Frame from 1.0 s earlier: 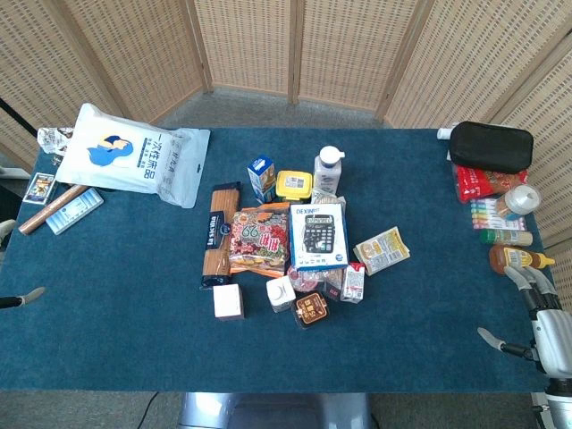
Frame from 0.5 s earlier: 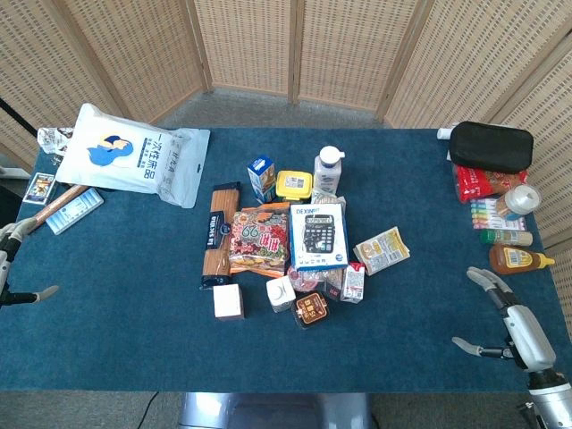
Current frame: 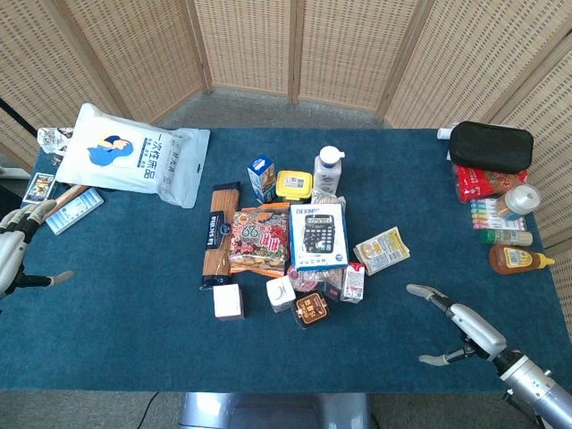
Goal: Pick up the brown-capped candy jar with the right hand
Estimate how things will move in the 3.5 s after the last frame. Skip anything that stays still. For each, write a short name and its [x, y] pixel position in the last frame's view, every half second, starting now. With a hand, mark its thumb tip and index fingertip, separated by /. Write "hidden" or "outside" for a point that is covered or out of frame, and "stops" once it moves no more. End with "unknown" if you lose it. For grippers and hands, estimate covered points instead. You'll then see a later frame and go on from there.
brown-capped candy jar: [309, 310] [309, 310] [309, 310] [309, 310] [310, 311] [313, 314] [325, 311] [334, 292]
left robot hand: [73, 273]/[55, 202] [72, 269]/[56, 196] [73, 270]/[57, 196] [68, 271]/[52, 196] [61, 270]/[43, 194] [55, 268]/[35, 194] [51, 267]/[29, 193] [50, 267]/[28, 191]
right robot hand: [419, 358]/[407, 287] [383, 352]/[369, 287] [362, 343]/[347, 278] [343, 345]/[328, 280] [331, 342]/[319, 282] [325, 335]/[316, 289] [335, 330]/[329, 290] [344, 313]/[340, 270]

